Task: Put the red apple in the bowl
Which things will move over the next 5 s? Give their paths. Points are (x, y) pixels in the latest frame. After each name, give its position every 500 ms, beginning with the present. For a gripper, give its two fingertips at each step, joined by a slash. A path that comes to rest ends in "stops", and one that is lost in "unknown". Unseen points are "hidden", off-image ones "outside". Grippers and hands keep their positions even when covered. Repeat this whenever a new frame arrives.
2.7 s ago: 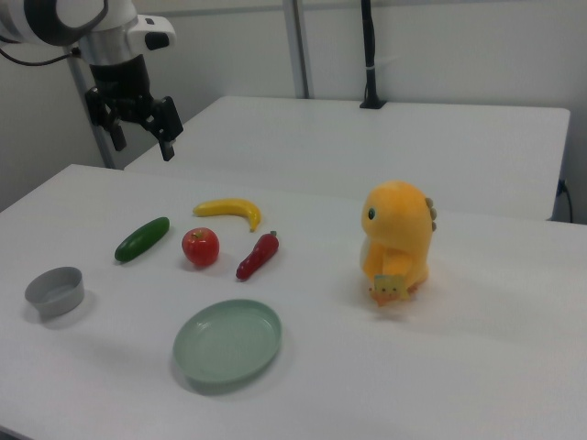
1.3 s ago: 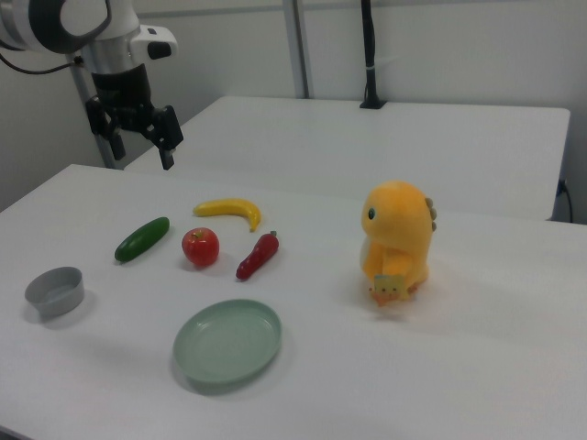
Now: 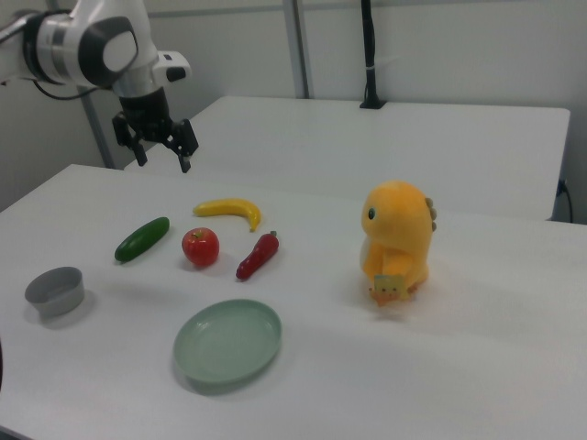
red apple: (201, 247) (201, 247) (201, 247) (201, 247) (200, 244) (194, 235) (159, 196) (120, 214) (80, 237) (40, 260) (42, 269)
gripper: (186, 170)/(146, 165) (209, 199)/(173, 193) (216, 221)/(181, 216) (217, 235)/(183, 231) (214, 246)/(185, 245) (211, 237)/(183, 236) (177, 196)/(146, 196) (107, 192)/(73, 192) (38, 240)/(4, 241) (48, 261)/(16, 261) (60, 263)/(28, 261)

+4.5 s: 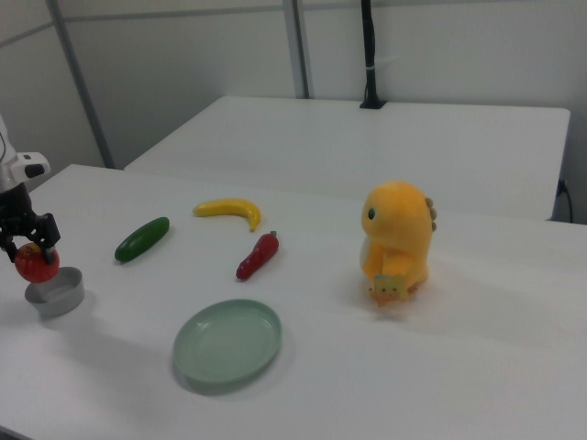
red apple: (37, 262) (43, 270) (48, 277) (53, 282) (55, 283) stops
gripper: (49, 261)/(17, 261) (61, 264)/(29, 262) (64, 275)/(34, 273) (67, 274)/(31, 270) (64, 252)/(28, 249) (76, 193)/(42, 188) (112, 161)/(82, 148) (151, 165)/(121, 150) (166, 167)/(124, 158) stops

